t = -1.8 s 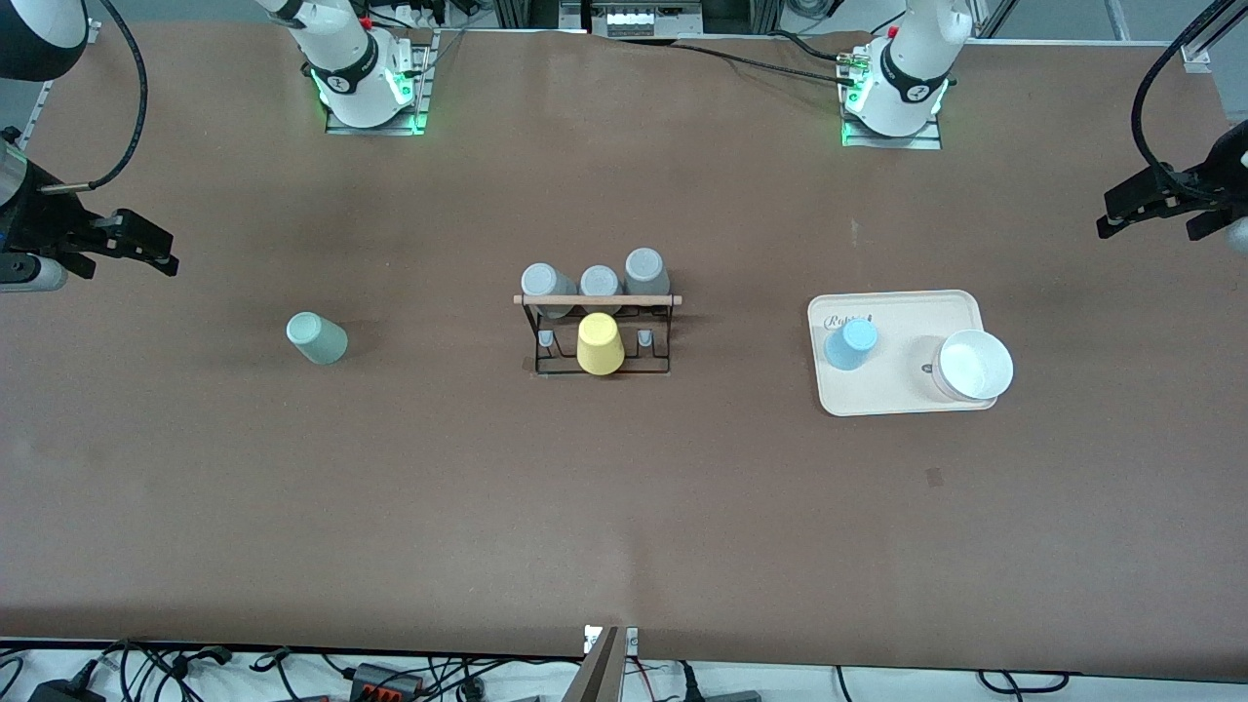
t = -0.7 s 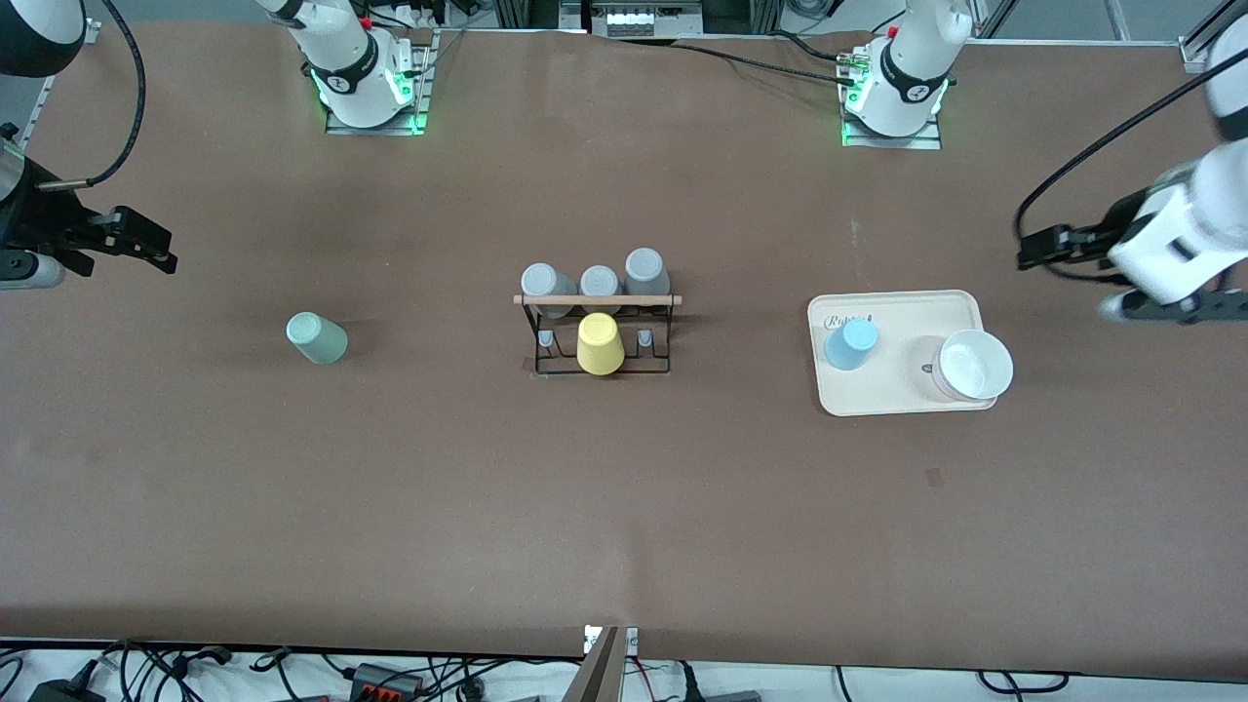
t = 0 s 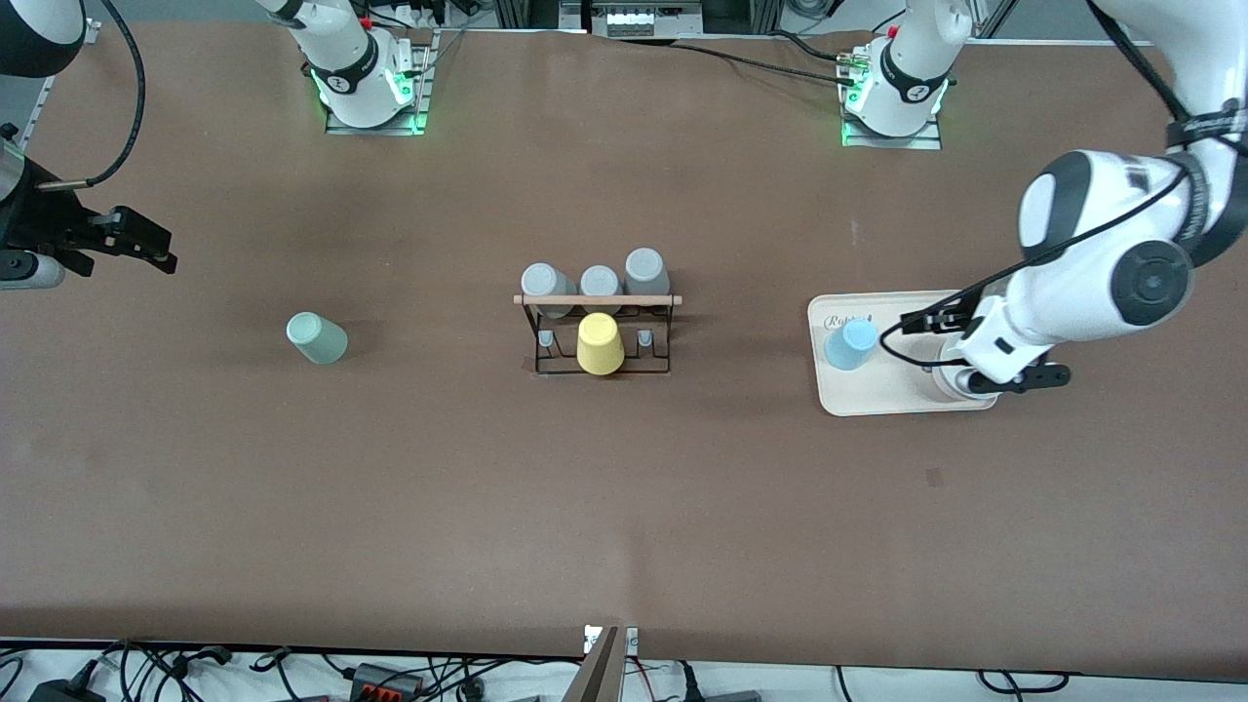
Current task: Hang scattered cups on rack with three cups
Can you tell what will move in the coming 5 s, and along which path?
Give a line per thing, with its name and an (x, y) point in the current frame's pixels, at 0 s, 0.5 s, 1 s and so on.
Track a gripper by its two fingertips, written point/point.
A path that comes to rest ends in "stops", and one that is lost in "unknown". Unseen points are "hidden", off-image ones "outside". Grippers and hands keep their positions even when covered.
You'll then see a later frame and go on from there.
light blue cup: (850, 343) (850, 343) (850, 343) (850, 343) (849, 344) (832, 345) (789, 343) (745, 342) (699, 345) (657, 351) hidden
robot's left gripper: (907, 327)/(966, 321) (865, 346)/(918, 339) (847, 343)/(897, 336) (832, 339)/(881, 332) (835, 339)/(874, 333) (846, 343)/(879, 338) (848, 345)/(885, 337) (753, 332)/(789, 318) (676, 335)/(712, 317) (637, 344)/(672, 324) (630, 342)/(663, 323)

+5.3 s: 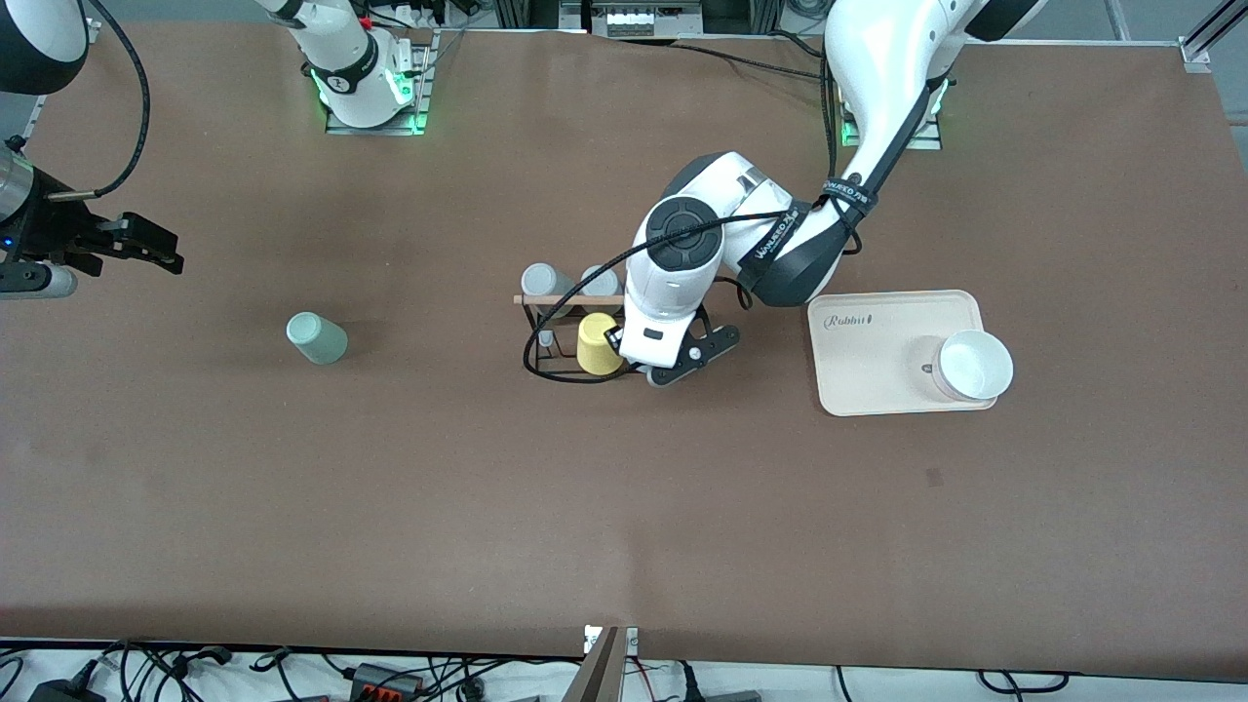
mint green cup: (316, 337) (316, 337) (316, 337) (316, 337) (316, 337) (316, 337) (316, 337) (316, 337) (316, 337) (318, 340) (361, 351)
robot's left gripper: (630, 345)/(663, 326) (629, 341)/(661, 323) (627, 342)/(662, 323) (639, 350)/(685, 322) (759, 377)/(811, 339) (875, 361)/(932, 327) (942, 357)/(1006, 332) (1013, 308)/(1090, 297) (1066, 252)/(1149, 249) (1094, 236)/(1177, 233) (1099, 220)/(1183, 217)
robot's right gripper: (102, 269)/(176, 267) (102, 268)/(176, 267) (104, 269)/(178, 267) (118, 276)/(191, 274) (144, 291)/(213, 289) (196, 333)/(257, 331) (245, 345)/(299, 343) (269, 335)/(321, 332) (285, 334)/(335, 331) (296, 334)/(331, 332) (303, 349)/(342, 344)

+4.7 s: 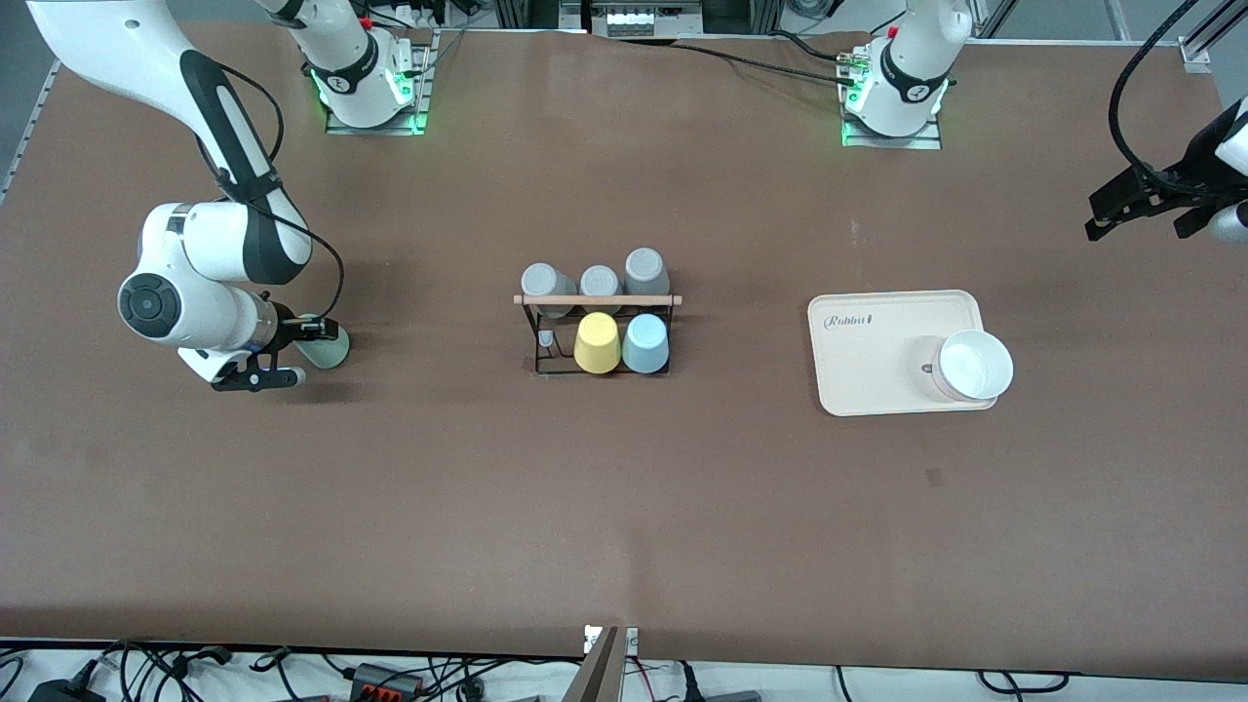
mint green cup: (320, 341) (385, 357) (476, 356) (524, 343) (535, 342) (543, 342) stops
robot's right gripper: (294, 337)/(329, 335) (340, 351)/(380, 348) (453, 340)/(494, 345) (499, 321)/(540, 326) (513, 315)/(554, 319) (521, 323)/(561, 327) (528, 328)/(566, 332) (496, 334)/(553, 343) (338, 373)/(400, 387) (172, 383)/(236, 395) (61, 357)/(141, 360)

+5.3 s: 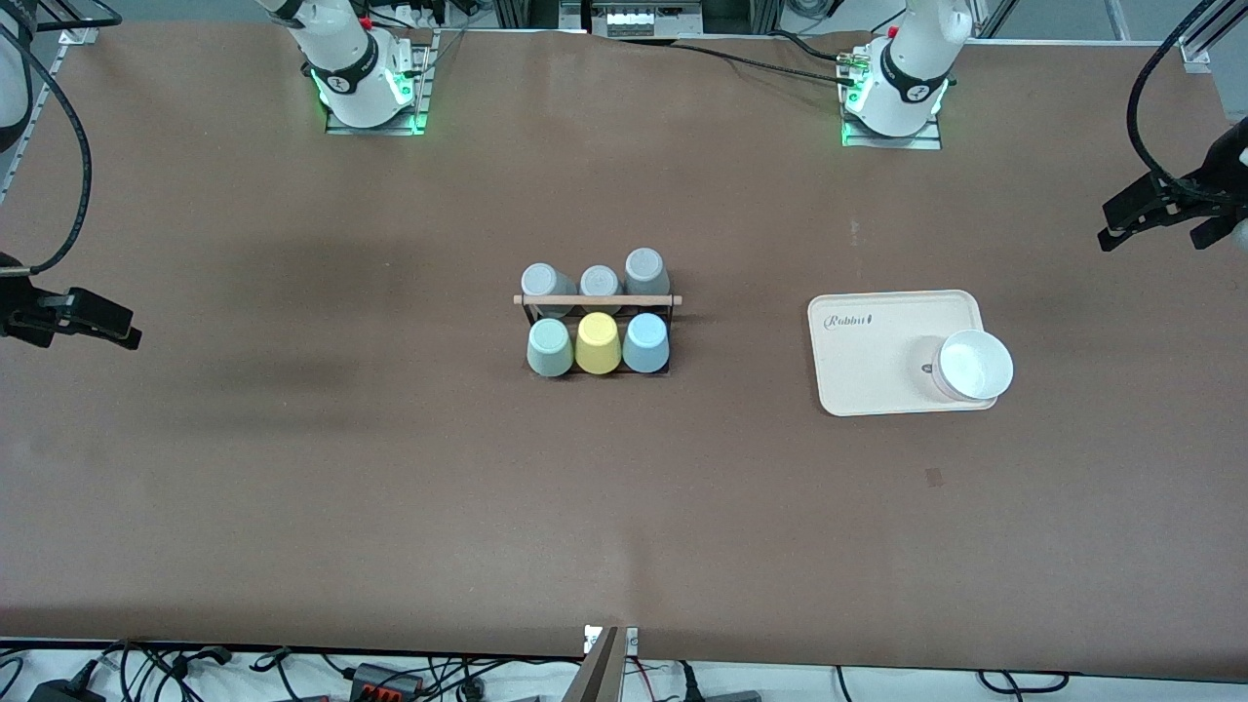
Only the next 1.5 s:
robot's right gripper: (54, 338)/(134, 341) (83, 291)/(159, 293) (95, 270)/(170, 271) (89, 263)/(164, 267)

